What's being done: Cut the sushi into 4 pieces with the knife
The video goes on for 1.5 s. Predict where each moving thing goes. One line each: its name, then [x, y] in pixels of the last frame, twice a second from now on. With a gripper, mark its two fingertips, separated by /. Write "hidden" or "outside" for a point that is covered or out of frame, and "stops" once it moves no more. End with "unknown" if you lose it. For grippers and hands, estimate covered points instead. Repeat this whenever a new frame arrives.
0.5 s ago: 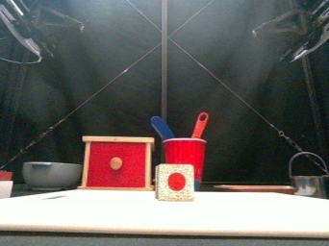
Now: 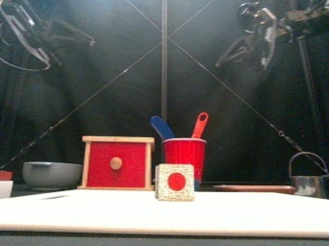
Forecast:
left gripper: [93, 45]/[61, 65] [93, 46]/[61, 66] [93, 48]/[61, 68] [92, 51]/[61, 70]
right gripper: [217, 66]/[252, 71] [205, 97]/[211, 89] [203, 122]/[196, 109] [202, 133]/[196, 122]

